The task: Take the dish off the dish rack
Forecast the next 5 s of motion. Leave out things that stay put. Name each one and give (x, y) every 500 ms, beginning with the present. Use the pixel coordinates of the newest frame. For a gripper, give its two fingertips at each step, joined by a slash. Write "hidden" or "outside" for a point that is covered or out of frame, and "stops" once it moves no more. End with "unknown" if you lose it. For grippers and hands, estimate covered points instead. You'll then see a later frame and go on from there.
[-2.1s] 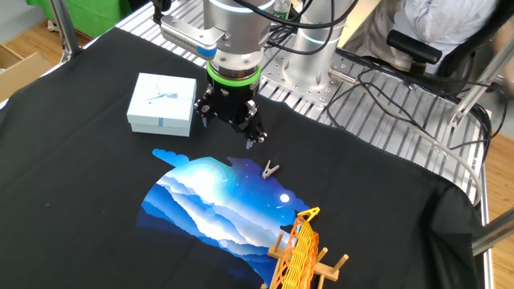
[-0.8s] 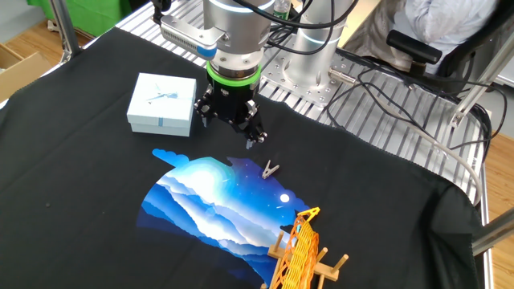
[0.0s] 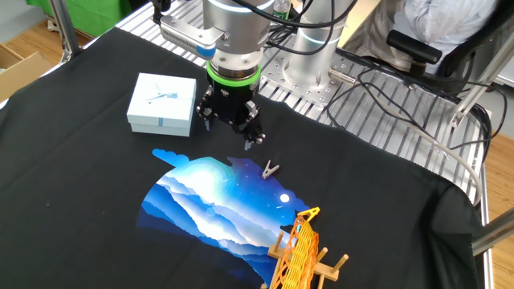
gripper: (248, 146)/(211, 127) (241, 144)/(223, 135) (232, 141)/(231, 141) (233, 142)/(233, 142) (235, 143)/(235, 143) (237, 144)/(237, 144) (239, 149)/(239, 149) (244, 163)/(244, 163) (242, 180)/(242, 180) (240, 194)/(240, 194) (241, 205)/(241, 205)

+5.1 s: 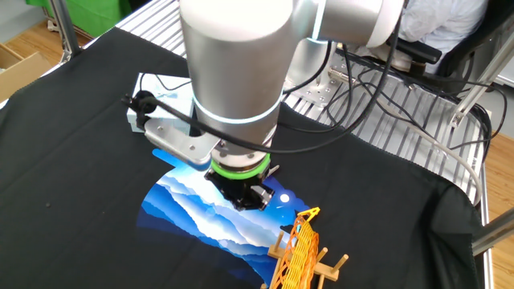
gripper: (240, 209)/(240, 209) (241, 210)/(241, 210) (242, 211)/(242, 211) (242, 213)/(242, 213) (243, 210)/(243, 210) (243, 211)/(243, 211) (246, 217)/(242, 215) (253, 224)/(248, 221) (260, 239)/(255, 236) (270, 246)/(262, 240) (286, 255)/(269, 242)

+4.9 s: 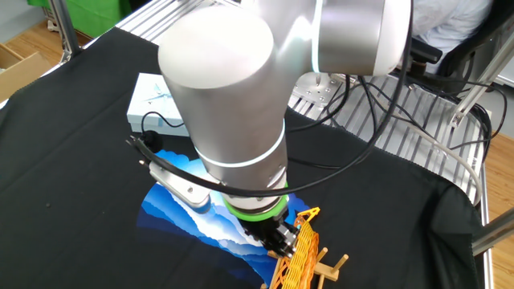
gripper: (281, 252)/(265, 241) (299, 257)/(274, 239) (310, 261)/(285, 242) (309, 263)/(285, 245) (305, 260)/(289, 247) (310, 257)/(286, 238) (310, 259)/(285, 239) (310, 258)/(284, 239) (311, 257)/(284, 239) (317, 269)/(290, 250) (316, 274)/(289, 254)

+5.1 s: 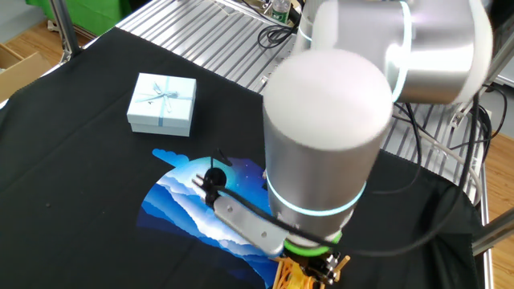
orange and yellow woven dish: (298, 264) (298, 264) (298, 264) (298, 264) (298, 264) (298, 264) (296, 262) (295, 261) (294, 260) (293, 259) (291, 256)
wooden dish rack: (301, 279) (301, 279) (301, 279) (301, 279) (301, 279) (301, 279) (298, 278) (297, 277) (294, 277) (288, 275) (281, 271)
gripper: (316, 274)/(289, 255) (310, 280)/(282, 261) (317, 284)/(289, 265) (319, 284)/(290, 268) (315, 280)/(287, 265) (315, 277)/(287, 263) (308, 271)/(294, 264) (308, 273)/(297, 267) (308, 270)/(297, 265) stops

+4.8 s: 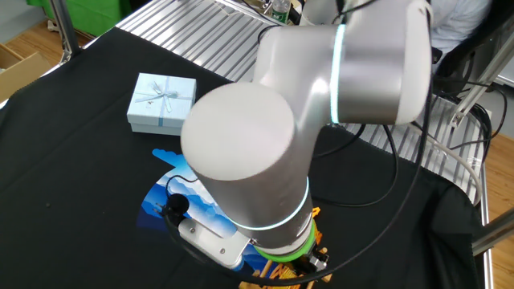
orange and yellow woven dish: (292, 258) (289, 253) (286, 249) (286, 249) (286, 247) (288, 245) (292, 243) (285, 242) (275, 241) (266, 240) (251, 238)
wooden dish rack: (284, 275) (277, 266) (275, 263) (276, 261) (276, 260) (276, 258) (276, 258) (274, 256) (271, 255) (267, 253) (267, 253)
gripper: (307, 270)/(297, 264) (307, 265)/(297, 259) (306, 262)/(299, 258) (306, 261)/(299, 257) (307, 259)/(301, 255) (310, 256)/(304, 251) (314, 255)/(308, 250) (316, 257)/(310, 252) (312, 251)/(305, 246) (303, 240)/(295, 235) (281, 231)/(273, 226)

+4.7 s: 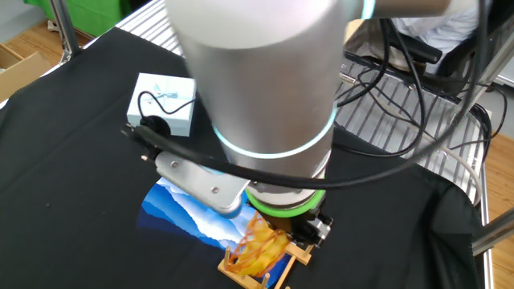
orange and yellow woven dish: (264, 239) (242, 237) (219, 234) (202, 235) (196, 238) (196, 236) (196, 234) (196, 230) (192, 214) (189, 201) (188, 194)
gripper: (298, 237)/(290, 232) (274, 229)/(266, 225) (251, 229)/(243, 225) (237, 225)/(229, 222) (231, 230)/(223, 226) (231, 228)/(224, 224) (230, 231)/(223, 226) (231, 228)/(223, 224) (225, 201)/(218, 198) (220, 193)/(212, 190) (218, 187)/(210, 184)

